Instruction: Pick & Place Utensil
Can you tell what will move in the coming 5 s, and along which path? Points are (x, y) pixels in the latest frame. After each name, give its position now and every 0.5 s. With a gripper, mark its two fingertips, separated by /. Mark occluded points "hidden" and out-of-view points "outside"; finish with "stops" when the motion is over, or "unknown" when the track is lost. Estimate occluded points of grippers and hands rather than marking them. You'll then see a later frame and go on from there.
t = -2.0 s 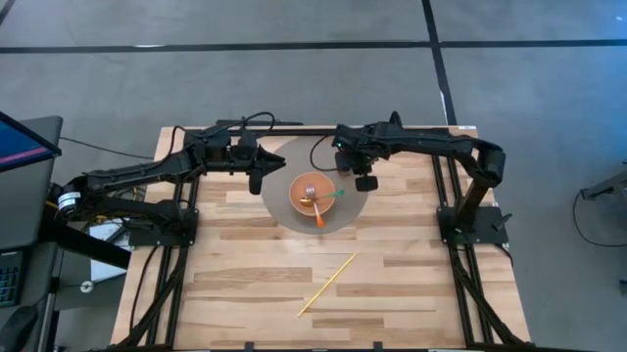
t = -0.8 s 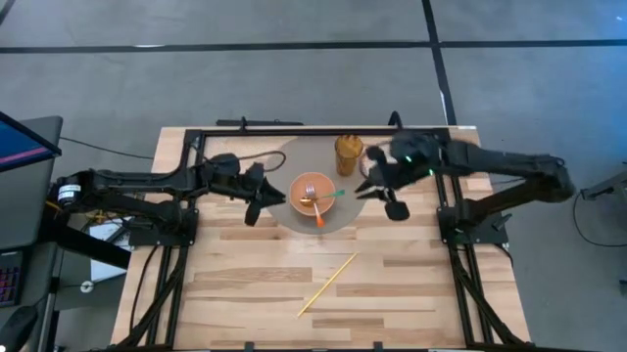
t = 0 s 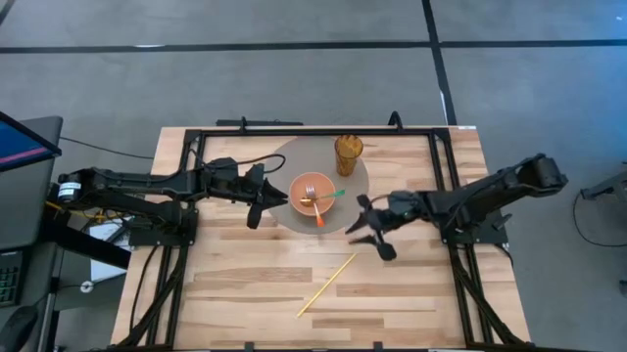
yellow straw: (327, 285) (327, 285) (327, 285) (325, 263) (323, 241) (329, 202) (351, 149) (375, 124) (380, 124) (378, 129) (381, 146)
robot's right gripper: (349, 244)/(345, 236) (349, 262)/(344, 250) (351, 264)/(347, 253) (351, 260)/(350, 258) (347, 256)/(347, 256) (364, 200)/(364, 200) (397, 147)/(397, 147) (413, 134)/(413, 134) (416, 124)/(416, 124) (411, 128)/(411, 128) (417, 140)/(417, 140)

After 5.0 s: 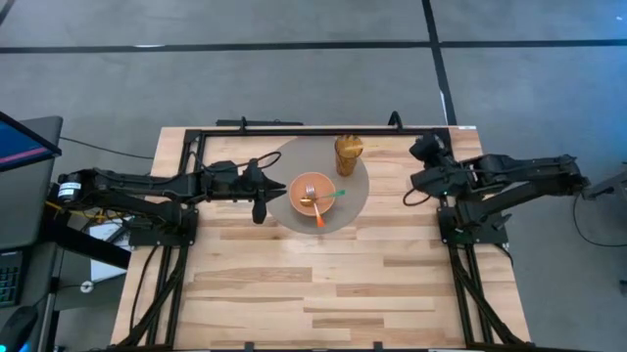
yellow straw: (381, 146) (376, 146) (370, 146) (365, 148) (360, 149) stops
robot's left gripper: (286, 187)/(287, 191) (287, 185)/(288, 189) (287, 185)/(288, 189) (287, 185)/(288, 189) (287, 184)/(288, 188) (275, 174)/(276, 178) (233, 172)/(234, 177) (229, 178)/(229, 183) (234, 185)/(235, 190) (239, 189)/(239, 194) (241, 190)/(241, 194)
robot's right gripper: (417, 140)/(417, 140) (410, 146)/(410, 146) (397, 142)/(397, 142) (388, 142)/(386, 140) (365, 146)/(364, 142) (359, 145)/(360, 140) (396, 174)/(397, 174) (409, 191)/(409, 191) (397, 210)/(397, 210) (395, 222)/(395, 222) (395, 222)/(395, 222)

